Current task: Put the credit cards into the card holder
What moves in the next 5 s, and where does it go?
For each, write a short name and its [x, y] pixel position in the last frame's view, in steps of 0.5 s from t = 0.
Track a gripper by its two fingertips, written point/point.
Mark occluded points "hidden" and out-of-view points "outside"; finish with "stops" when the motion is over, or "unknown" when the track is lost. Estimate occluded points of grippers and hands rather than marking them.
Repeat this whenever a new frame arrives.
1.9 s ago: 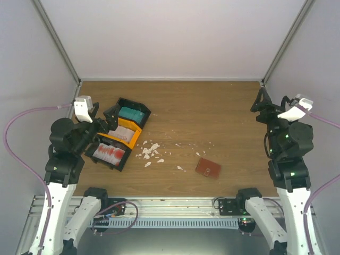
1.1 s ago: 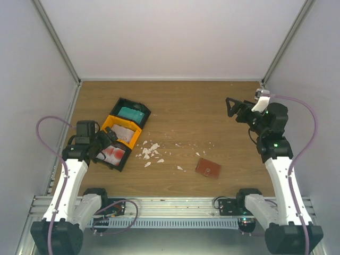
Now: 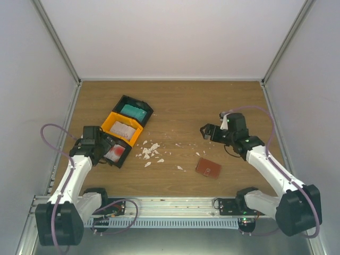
brown leather card holder: [208, 168] [207, 169] [202, 170] [192, 173] [188, 173] [188, 167] [188, 157] [179, 150] [178, 147] stops
black and orange three-bin card tray: [122, 131] [127, 123] [130, 119] stops
pale pink credit card: [123, 130] [128, 122] [131, 118] stops
robot's left gripper: [96, 157]/[110, 141] [100, 140]/[114, 126] [96, 133]/[111, 120] [137, 148]/[149, 143] [160, 152]/[169, 150] [166, 146]/[177, 144] [169, 146]/[179, 144] [168, 152]/[176, 150] [168, 151]/[173, 150] stops
robot's right gripper: [201, 129]/[216, 133] [207, 148]/[225, 156] [196, 160]/[210, 168] [181, 158]/[196, 163] [176, 185]/[184, 183] [182, 180]/[192, 179] [190, 160]/[201, 160] [180, 151]/[188, 150] [178, 148]/[185, 146] [179, 142]/[190, 141] [180, 145]/[187, 144]

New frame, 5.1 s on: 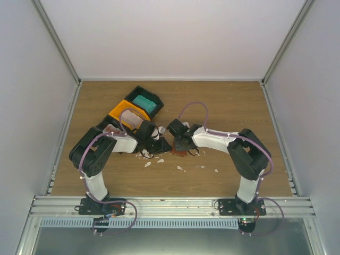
brown leather card holder: [180, 146] [181, 146] [180, 146] [180, 146] [180, 146] [180, 146] [180, 146] [181, 146] [180, 145] [178, 142] [173, 143]
robot's left gripper: [169, 150]/[171, 149] [167, 149]/[171, 148] [165, 149]/[172, 146] [164, 148]/[171, 145] [168, 149]/[171, 148] [173, 152]/[176, 151] [172, 152]/[176, 151] [172, 152]/[176, 151] [172, 151]/[176, 150] [162, 142]/[173, 140] [154, 140]/[165, 137]
robot's right gripper: [182, 145]/[187, 144] [184, 144]/[187, 144] [184, 144]/[185, 144] [191, 141]/[199, 141] [175, 142]/[188, 141] [182, 147]/[193, 146] [192, 150]/[200, 150] [190, 149]/[195, 150] [191, 148]/[191, 149] [187, 139]/[188, 140] [179, 137]/[180, 137]

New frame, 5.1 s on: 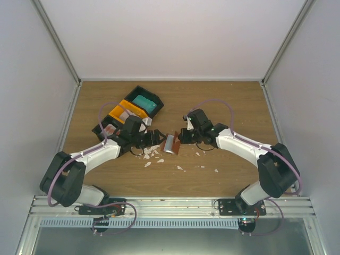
brown leather card holder: [172, 143] [174, 144] [176, 144] [178, 144] [180, 144] [181, 144] [182, 145] [182, 146] [181, 145] [181, 146] [183, 147]
robot's left gripper: [154, 140]/[165, 137] [162, 145]/[169, 142] [168, 144]/[173, 142] [169, 145]/[174, 143] [176, 145]/[181, 143] [182, 146]/[187, 144] [183, 147]/[187, 146] [183, 149]/[187, 148] [183, 145]/[187, 143] [183, 148]/[187, 147] [188, 151]/[191, 150]
robot's right gripper: [179, 137]/[180, 137] [190, 141]/[191, 141] [193, 142]/[193, 142] [195, 144]/[195, 144] [196, 145]/[197, 145] [194, 144]/[198, 144] [195, 137]/[202, 137] [188, 141]/[192, 142] [195, 143]/[201, 144] [188, 131]/[194, 132] [184, 133]/[188, 134]

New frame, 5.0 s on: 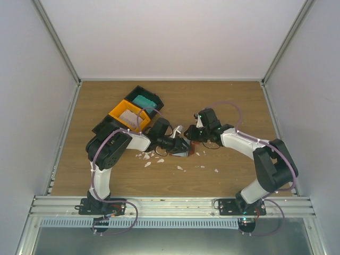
brown leather card holder: [183, 147] [187, 147] [188, 148] [188, 149] [189, 149] stops
robot's left gripper: [188, 151]/[191, 149] [186, 151]/[190, 150] [179, 145]/[184, 144] [173, 147]/[178, 147] [174, 149]/[179, 149] [171, 152]/[177, 151] [152, 122]/[164, 121] [137, 117]/[143, 117] [133, 117]/[140, 118] stops
robot's right gripper: [184, 134]/[188, 135] [189, 145]/[194, 146] [189, 147]/[195, 148] [186, 149]/[193, 149] [185, 152]/[198, 154] [182, 149]/[196, 151] [185, 151]/[198, 150] [184, 150]/[194, 148] stops

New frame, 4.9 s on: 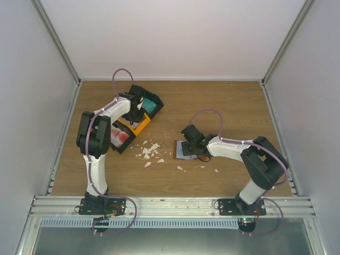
black and orange three-bin card tray: [130, 119] [130, 120] [134, 123] stops
pale pink credit card: [131, 118] [132, 120] [136, 124] [137, 124] [137, 124] [137, 124] [138, 124] [142, 118] [155, 112] [169, 117] [173, 122]
robot's left gripper: [133, 119]/[138, 120] [134, 120]/[137, 121] [138, 123]/[141, 124] [142, 125]/[145, 125] [145, 129]/[149, 129] [144, 128]/[151, 130] [144, 126]/[145, 126] [140, 118]/[141, 118] [152, 114]/[152, 114] [167, 114]/[168, 114] [169, 121]/[169, 121]
robot's right gripper: [184, 149]/[194, 148] [184, 149]/[194, 148] [184, 149]/[194, 148] [184, 149]/[194, 148] [184, 149]/[194, 148] [184, 149]/[194, 147] [184, 149]/[194, 147] [185, 149]/[196, 148] [180, 138]/[192, 137] [178, 130]/[185, 128] [177, 127]/[178, 126]

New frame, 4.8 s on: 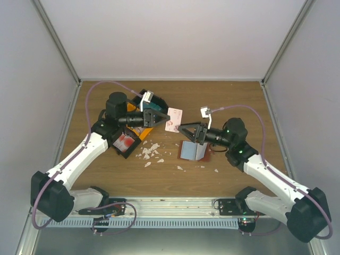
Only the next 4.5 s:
pale pink credit card: [174, 120] [173, 125] [193, 145] [203, 153] [203, 150] [203, 145] [202, 147] [201, 149] [200, 150] [199, 152]
robot's left gripper: [169, 118]/[169, 118] [167, 124]/[168, 124] [166, 138]/[174, 137] [174, 148]/[184, 148] [177, 145]/[184, 145] stops
robot's right gripper: [179, 128]/[181, 126] [176, 128]/[176, 128] [195, 147]/[195, 147] [206, 156]/[206, 156] [204, 157]/[204, 158] [205, 146]/[205, 146] [201, 151]/[201, 151] [203, 150]/[203, 150] [204, 148]/[204, 149] [202, 152]/[202, 152]

